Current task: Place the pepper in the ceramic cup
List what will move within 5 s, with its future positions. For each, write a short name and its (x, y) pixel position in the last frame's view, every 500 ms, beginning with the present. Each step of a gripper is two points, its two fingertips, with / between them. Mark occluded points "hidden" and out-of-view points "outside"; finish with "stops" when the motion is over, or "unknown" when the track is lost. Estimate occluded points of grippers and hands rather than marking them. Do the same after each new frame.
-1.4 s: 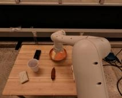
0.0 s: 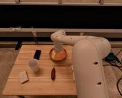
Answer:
dark red pepper: (53, 74) (53, 74) (53, 74) (53, 74) (53, 74) (53, 74) (53, 74) (53, 74) (54, 72) (53, 68) (47, 65)
robot's right gripper: (53, 58)/(62, 53) (53, 58)/(62, 53) (53, 58)/(62, 52) (51, 63)/(61, 56) (51, 71)/(62, 65) (49, 77)/(60, 70) (47, 79)/(58, 71) (48, 78)/(56, 72) (53, 75)/(55, 73) (53, 70)/(54, 70) (48, 67)/(48, 66)

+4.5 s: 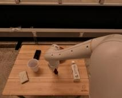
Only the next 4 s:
dark red pepper: (53, 68) (47, 65) (40, 62) (34, 62) (27, 62) (28, 61) (30, 60) (31, 60) (29, 61)
robot's right gripper: (53, 70)/(54, 70) (48, 67)/(48, 66) (39, 64)/(40, 63) (32, 64)/(32, 63) (27, 64)/(27, 63) (25, 65)/(28, 60) (26, 66)/(33, 56) (28, 66)/(34, 57) (29, 67)/(36, 57)

